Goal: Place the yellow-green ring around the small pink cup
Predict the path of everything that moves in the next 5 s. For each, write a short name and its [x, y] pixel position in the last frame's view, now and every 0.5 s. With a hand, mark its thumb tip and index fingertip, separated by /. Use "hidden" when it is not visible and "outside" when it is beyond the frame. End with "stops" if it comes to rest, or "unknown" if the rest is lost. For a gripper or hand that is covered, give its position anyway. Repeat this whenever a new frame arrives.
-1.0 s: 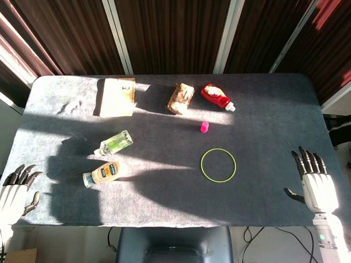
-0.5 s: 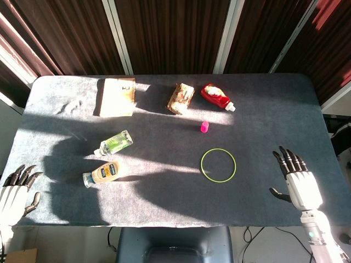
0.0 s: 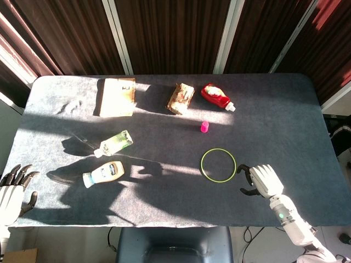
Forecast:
yellow-green ring: [218, 165] [218, 165] [218, 165] [222, 165] [235, 160] [234, 151] [225, 131] [208, 122] [207, 124] [203, 126] [199, 131]
right robot hand: [241, 190]/[238, 172] [232, 183]/[230, 173] [230, 181]/[228, 173] [230, 180]/[229, 174] [232, 179]/[231, 174] [228, 170]/[229, 166] [216, 149]/[218, 146] [199, 138]/[201, 136] [197, 140]/[199, 138] [194, 141]/[196, 139] [195, 145]/[195, 137]

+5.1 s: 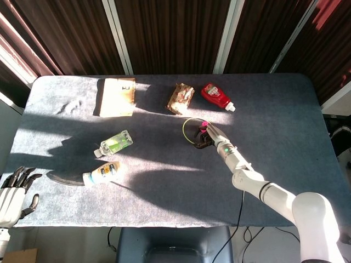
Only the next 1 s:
right robot hand: [195, 145]/[195, 137] [193, 158]/[190, 138] [235, 169]/[231, 147]

